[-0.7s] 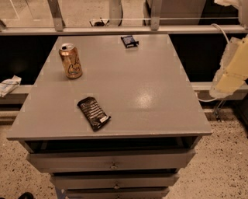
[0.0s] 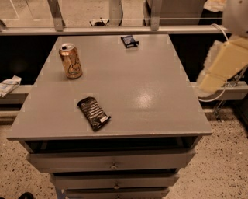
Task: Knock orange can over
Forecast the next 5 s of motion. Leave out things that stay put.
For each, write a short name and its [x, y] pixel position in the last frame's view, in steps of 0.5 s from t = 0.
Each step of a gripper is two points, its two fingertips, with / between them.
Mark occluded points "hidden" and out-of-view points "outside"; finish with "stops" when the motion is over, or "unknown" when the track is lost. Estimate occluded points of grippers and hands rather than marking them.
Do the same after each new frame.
orange can: [71, 61] [71, 61] [71, 61] [71, 61] [71, 61] [71, 61] [71, 61] [71, 61] [71, 61] [71, 60] [78, 53]
robot gripper: [201, 93]/[205, 7] [163, 88]/[176, 20] [137, 83]/[156, 26] [121, 80]/[144, 29] [112, 79]/[136, 32] [97, 73]/[122, 32] [82, 66]/[107, 33] [70, 63]/[95, 34] [64, 65]/[88, 39] [60, 61]/[74, 45] [67, 53]/[76, 42]

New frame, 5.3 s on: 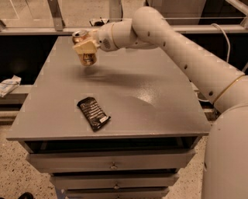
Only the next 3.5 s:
orange can: [84, 48] [96, 41] [104, 49] [106, 61] [105, 67] [101, 70] [100, 71] [100, 71]
robot gripper: [74, 48]/[82, 37] [87, 44]/[92, 33] [97, 54]/[99, 41] [100, 68]/[101, 55] [101, 77]/[99, 57] [100, 82]/[95, 55] [103, 83]/[97, 52] [107, 81]/[103, 49]

